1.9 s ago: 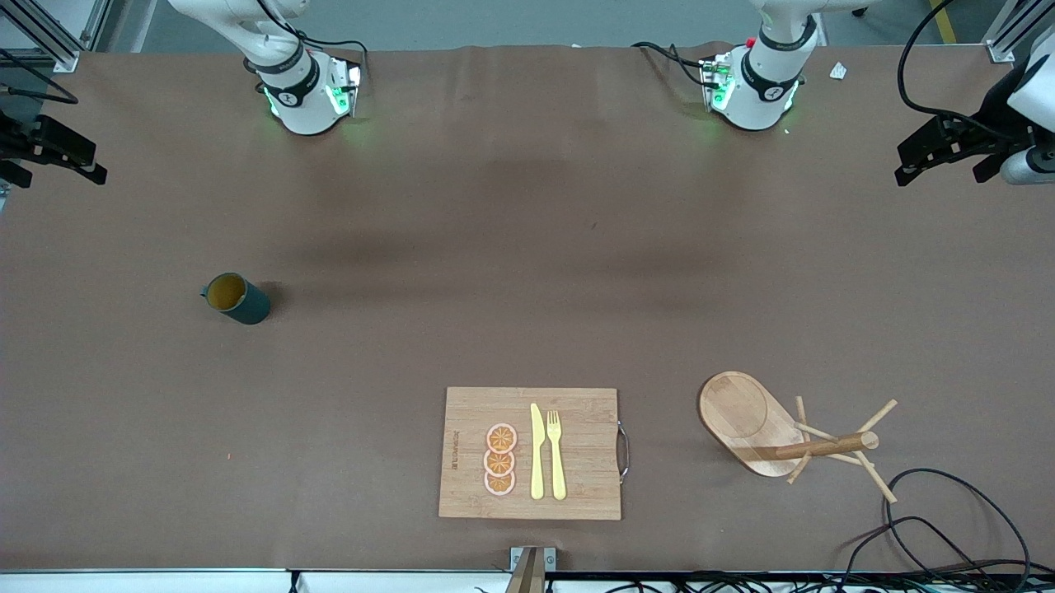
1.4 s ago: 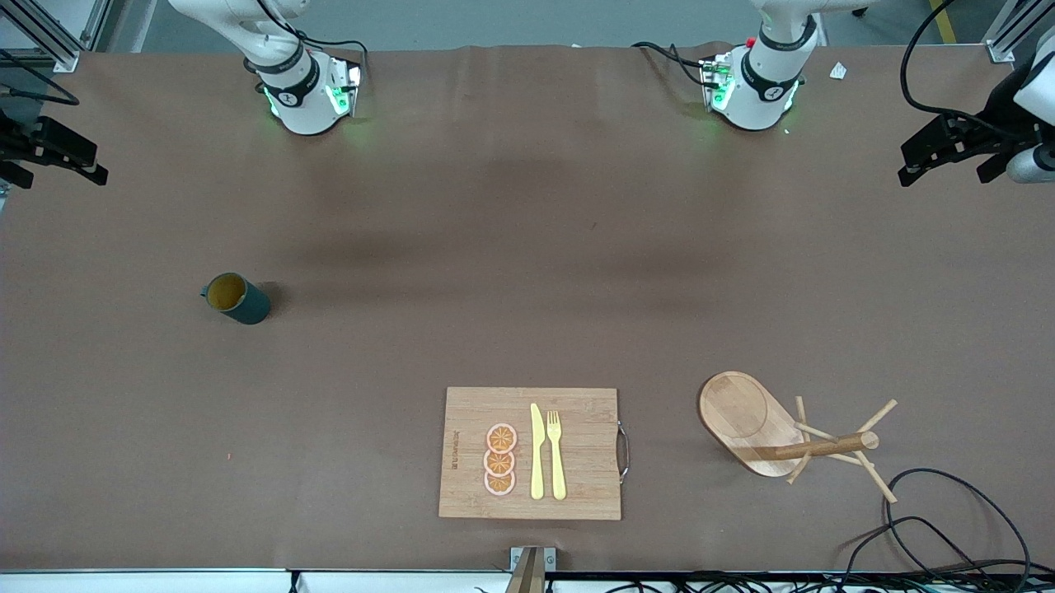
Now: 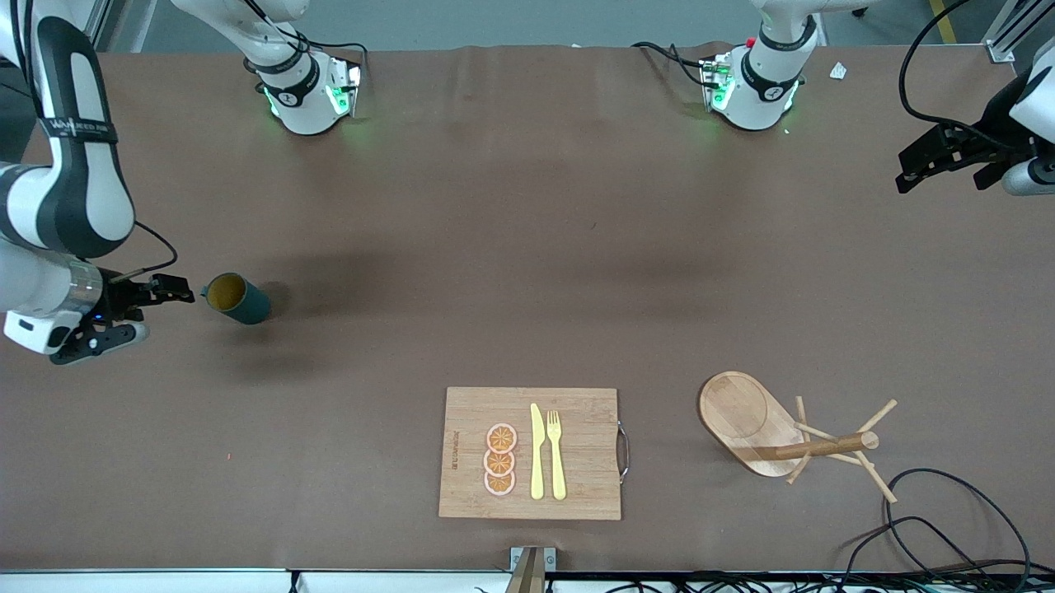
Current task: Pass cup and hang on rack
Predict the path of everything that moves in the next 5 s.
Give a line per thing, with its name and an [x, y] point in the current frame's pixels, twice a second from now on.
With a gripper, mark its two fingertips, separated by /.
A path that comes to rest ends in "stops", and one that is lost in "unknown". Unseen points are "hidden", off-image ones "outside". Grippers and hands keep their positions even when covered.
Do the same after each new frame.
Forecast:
dark teal mug: [237, 298] [237, 298] [238, 299] [243, 300] [276, 296] [353, 285] [441, 274] [499, 276] [527, 274] [536, 266] [539, 264]
robot's right gripper: [139, 313]/[187, 297] [164, 321]/[205, 299] [192, 322]/[226, 302] [217, 311]/[222, 308] [247, 305]/[249, 304] [330, 291]/[332, 291] [418, 276]/[420, 276] [487, 281]/[489, 281] [505, 280]/[507, 280] [520, 267]/[523, 266] [515, 270]/[526, 268]

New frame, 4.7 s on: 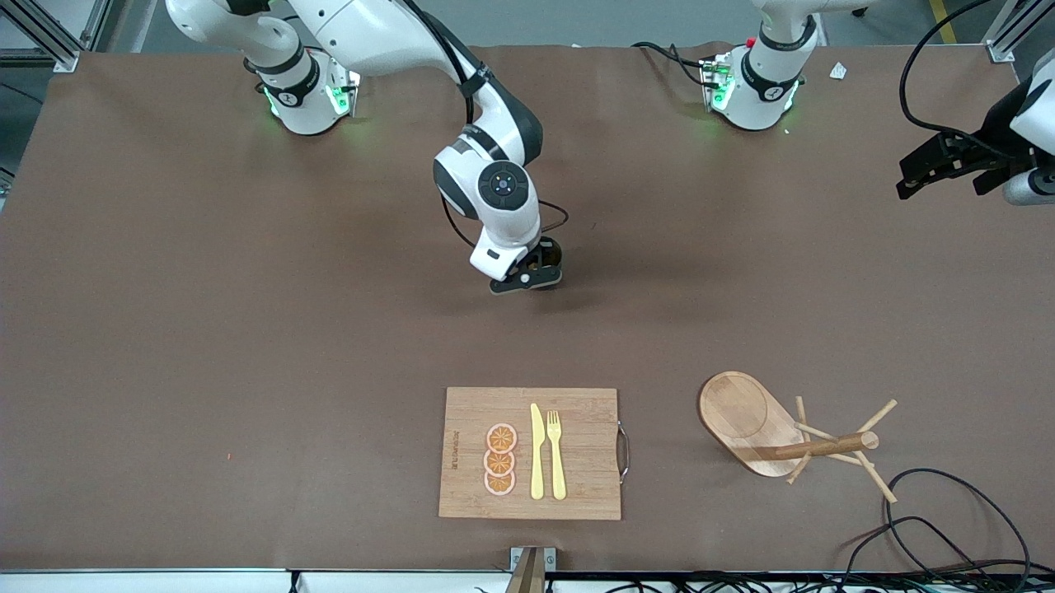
robot's left gripper: [900, 196]/[970, 192] [899, 203]/[969, 199] [864, 209]/[931, 203] [763, 237]/[826, 226] [672, 246]/[730, 229] [588, 239]/[639, 214] [525, 235]/[566, 205] [494, 248]/[528, 220] [494, 253]/[521, 227] [502, 261]/[525, 236] [509, 264]/[526, 245]
robot's right gripper: [522, 266]/[525, 265] [508, 273]/[531, 268] [488, 280]/[533, 271] [396, 288]/[447, 279] [291, 310]/[344, 300] [249, 317]/[304, 310] [221, 319]/[278, 314] [172, 298]/[233, 295] [118, 288]/[181, 289] [99, 273]/[164, 276] [69, 250]/[135, 255]

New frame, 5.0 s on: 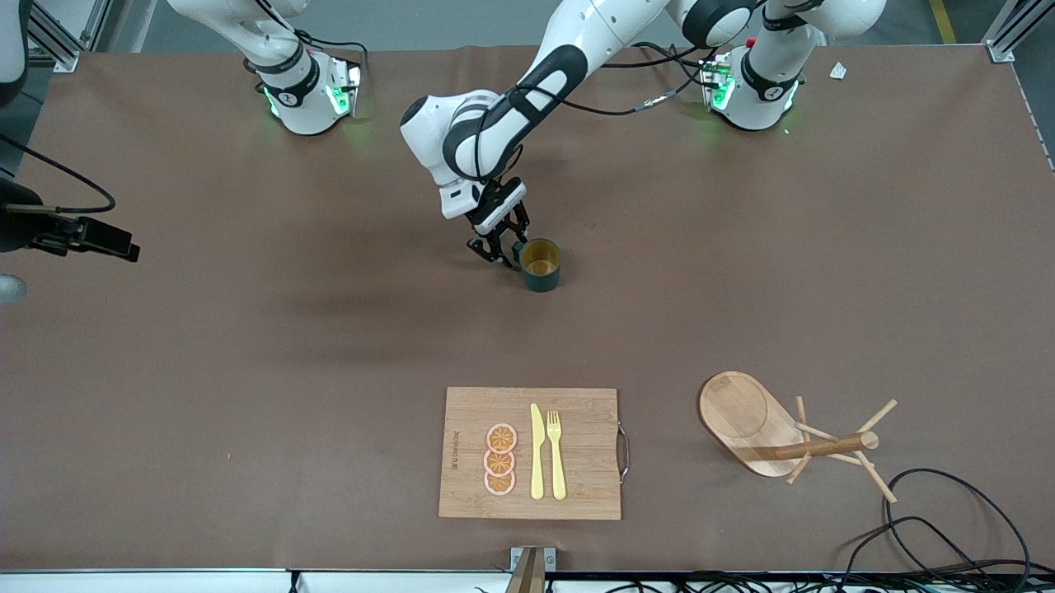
dark teal mug: [539, 265] [539, 265] [539, 265] [539, 267] [538, 270] [554, 276] [608, 288] [685, 321] [748, 356] [782, 388] [785, 410]
robot's left gripper: [509, 264]/[526, 246] [508, 260]/[524, 245] [512, 263]/[526, 250] [517, 263]/[525, 255] [513, 264]/[519, 257] [519, 269]/[525, 261] [570, 275]/[577, 265] [664, 310]/[669, 299] [748, 345]/[749, 332] [790, 381]/[788, 368] [799, 402]/[796, 390]
robot's right gripper: [68, 249]/[134, 254] [60, 229]/[126, 234] [62, 194]/[127, 199] [59, 189]/[124, 194] [53, 192]/[119, 195] stops

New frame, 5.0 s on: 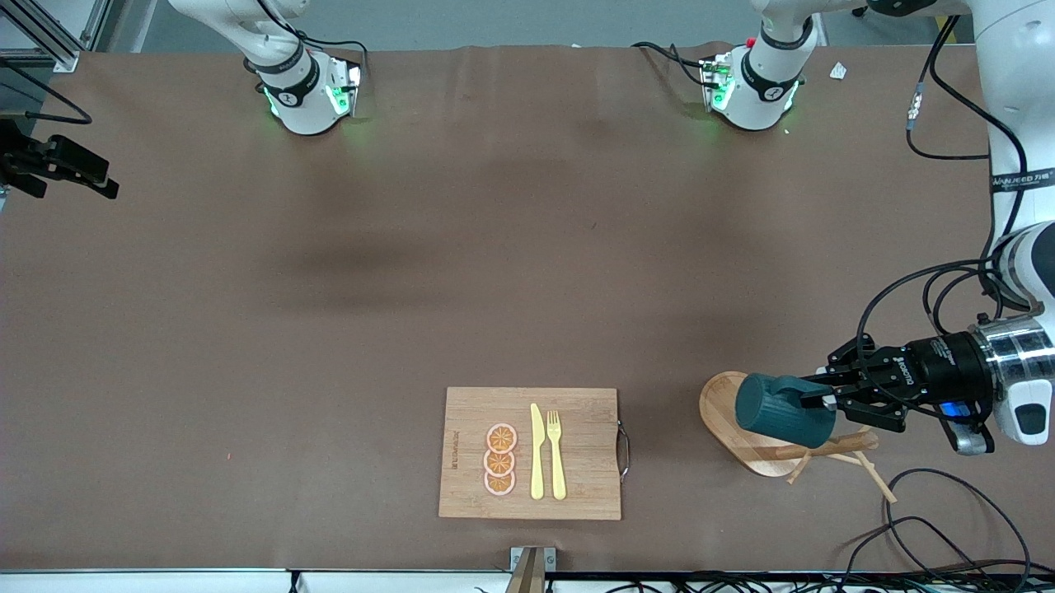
dark teal mug: [786, 410] [773, 414] [779, 415] [785, 417] [789, 418] [799, 420] [801, 420] [800, 420] [802, 420] [798, 435] [797, 436]
robot's left gripper: [799, 401]/[796, 388] [786, 407]/[783, 394] [792, 410]/[789, 398] [799, 412]/[795, 400] [803, 414]/[799, 402] [816, 417]/[812, 404] [818, 418]/[814, 405] [816, 418]/[812, 406] [820, 417]/[815, 405] [823, 425]/[814, 398] [846, 429]/[826, 372]
robot's right gripper: [46, 191]/[113, 192] [41, 190]/[109, 191] [38, 191]/[107, 191] [40, 194]/[108, 195] [40, 196]/[109, 196] [40, 195]/[108, 196] [34, 194]/[104, 195] [26, 183]/[97, 184] [23, 183]/[93, 184] stops

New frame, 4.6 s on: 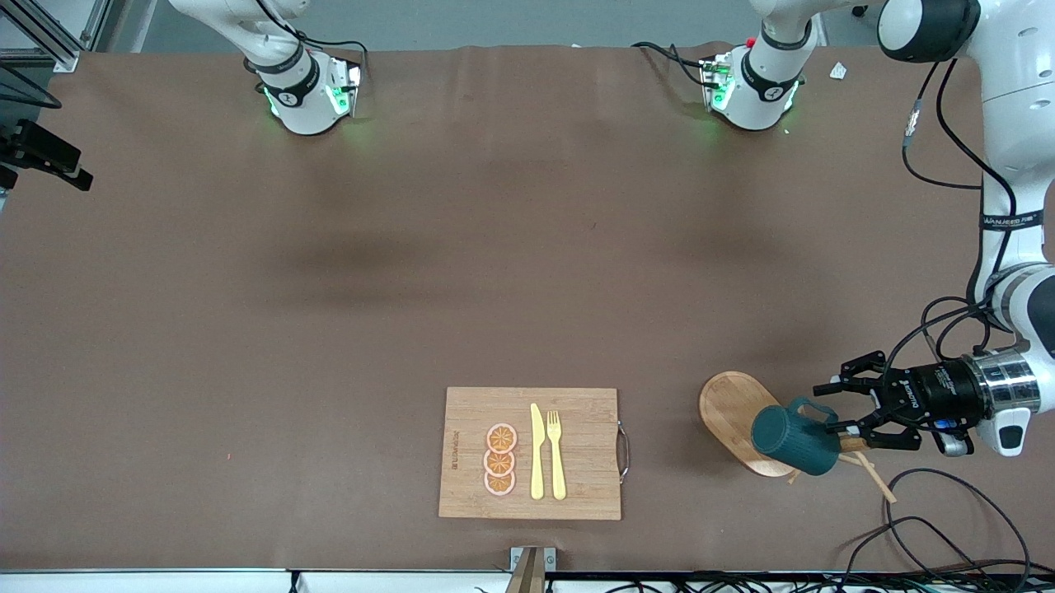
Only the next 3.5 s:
robot's left gripper: [824, 427]/[814, 396] [850, 425]/[831, 367] [836, 340]/[842, 292] [773, 291]/[814, 259] [794, 253]/[860, 242] [852, 223]/[927, 225] [865, 194]/[937, 197] [876, 193]/[948, 195]

